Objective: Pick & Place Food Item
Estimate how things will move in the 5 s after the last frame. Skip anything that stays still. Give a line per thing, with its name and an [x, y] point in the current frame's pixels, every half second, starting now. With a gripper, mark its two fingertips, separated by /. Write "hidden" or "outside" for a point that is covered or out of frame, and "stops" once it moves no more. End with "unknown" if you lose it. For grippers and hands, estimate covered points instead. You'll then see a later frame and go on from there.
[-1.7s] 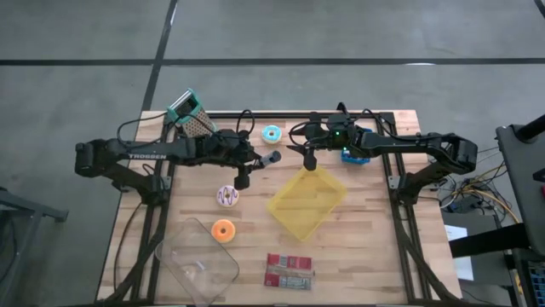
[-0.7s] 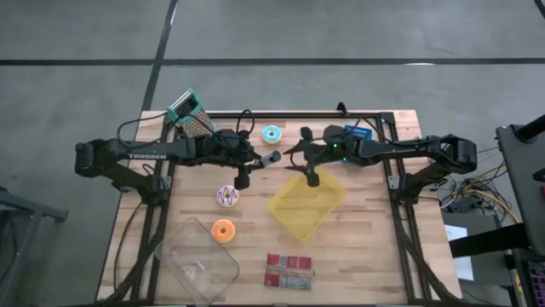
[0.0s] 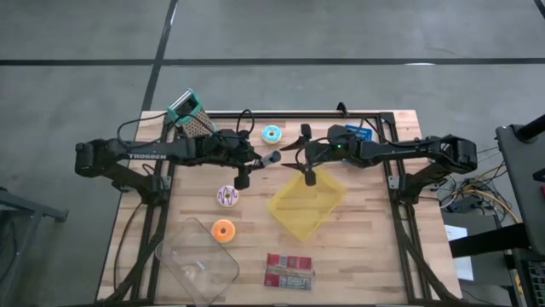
small bottle with dark cap: [269, 159] [269, 159] [269, 159] [268, 159] [268, 159] [268, 158] hidden hidden hidden hidden [359, 142]
robot's left gripper: [264, 160]/[264, 167] [264, 159]/[264, 166] [263, 161]/[263, 167] [263, 161]/[263, 168] [264, 160]/[264, 166] [263, 154]/[265, 168] [263, 155]/[265, 171] [260, 155]/[262, 171] [252, 137]/[258, 153] stops
robot's right gripper: [281, 164]/[280, 150] [267, 162]/[267, 148] [262, 162]/[261, 148] [262, 161]/[261, 154] [262, 161]/[261, 153] [262, 160]/[261, 152] [262, 161]/[261, 152] [275, 151]/[276, 144] [317, 134]/[321, 129] [348, 126]/[355, 124] [355, 135]/[362, 134]

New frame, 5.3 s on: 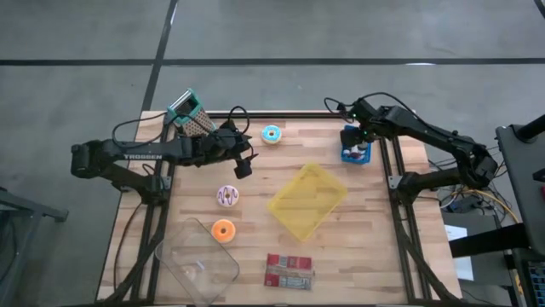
robot's left gripper: [252, 138]/[258, 154] [252, 138]/[258, 154] [252, 138]/[258, 154] [252, 138]/[258, 154] [251, 136]/[257, 152] [247, 138]/[252, 154] [242, 126]/[248, 141] [238, 118]/[246, 132] [241, 120]/[247, 135] [236, 125]/[242, 140] [237, 144]/[242, 158]
robot's right gripper: [356, 138]/[364, 136] [356, 140]/[367, 137] [356, 139]/[368, 136] [349, 127]/[360, 124] [312, 128]/[318, 120] [302, 141]/[304, 130] [302, 144]/[303, 132] [298, 139]/[300, 129] [287, 139]/[288, 130] [295, 172]/[292, 164] [297, 212]/[293, 204]

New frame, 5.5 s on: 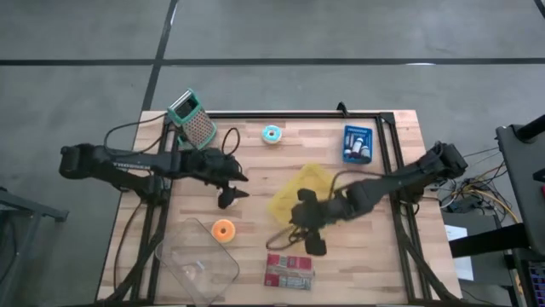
robot's left gripper: [248, 181]/[249, 195] [257, 198]/[254, 212] [257, 200]/[254, 214] [256, 205]/[252, 220] [257, 218]/[254, 233] [265, 231]/[262, 246] [270, 236]/[267, 252] [270, 236]/[267, 252] [270, 236]/[267, 251] [270, 235]/[268, 251] [265, 235]/[264, 249]
robot's right gripper: [292, 234]/[291, 222] [292, 261]/[294, 249] [284, 274]/[286, 261] [294, 289]/[294, 277] [295, 275]/[297, 263] [300, 277]/[302, 266] [307, 284]/[310, 273] [307, 277]/[309, 267] [306, 282]/[307, 271] [302, 288]/[303, 277] [303, 285]/[304, 275]

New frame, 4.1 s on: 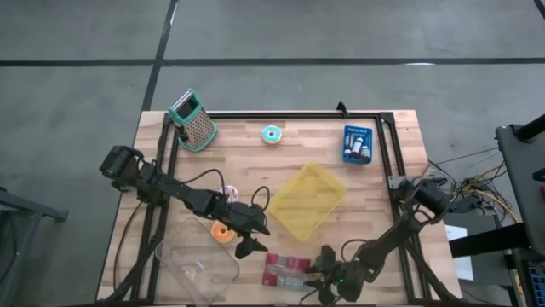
red snack packet: [287, 272] [285, 272] [284, 272] [284, 272] [284, 272] [284, 272] [284, 274] [284, 276] [284, 276] [284, 277] [275, 274]
robot's left gripper: [270, 236]/[267, 251] [270, 235]/[267, 251] [263, 235]/[264, 249] [264, 239]/[265, 252] [265, 247]/[267, 258] [271, 256]/[272, 268] [270, 264]/[271, 275] [270, 268]/[271, 271] stops
robot's right gripper: [305, 283]/[306, 272] [302, 288]/[303, 277] [303, 285]/[305, 275] [302, 284]/[304, 273] [302, 284]/[304, 273] [302, 284]/[304, 273] [302, 284]/[304, 273] [302, 284]/[304, 273] [302, 284]/[304, 273] [303, 286]/[305, 275] [315, 295]/[314, 282]

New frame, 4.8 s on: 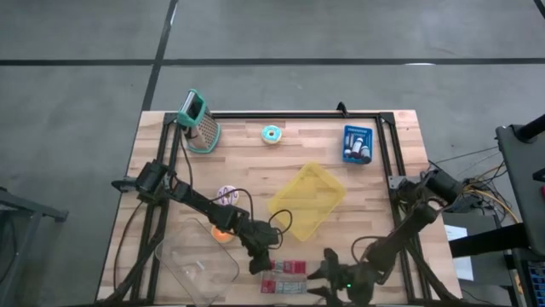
red snack packet: [284, 277] [261, 268] [239, 259] [216, 250] [208, 253] [199, 257] [192, 261] [189, 264] [191, 260] [194, 255] [196, 253]
robot's left gripper: [270, 270]/[270, 270] [275, 260]/[275, 261] [254, 245]/[254, 246] [205, 239]/[205, 240] [185, 235]/[186, 235] [184, 245]/[185, 246] [179, 251]/[179, 252] [181, 253]/[181, 253] [183, 248]/[184, 249] [183, 242]/[184, 243] [185, 239]/[186, 241]
robot's right gripper: [307, 291]/[307, 280] [318, 295]/[318, 282] [318, 294]/[318, 282] stops

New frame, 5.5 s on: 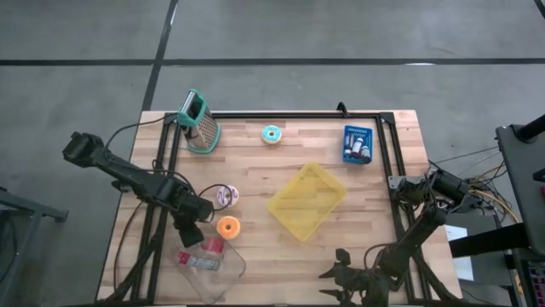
red snack packet: [201, 253] [204, 252] [204, 255] [204, 259] [209, 261] stops
robot's left gripper: [190, 238]/[191, 239] [195, 237]/[195, 238] [196, 235]/[198, 240] [197, 234]/[201, 243] [199, 235]/[203, 244] [214, 225]/[217, 235] [232, 192]/[236, 203] [232, 180]/[237, 191] [230, 167]/[236, 176] [225, 178]/[233, 185] [229, 186]/[237, 192]

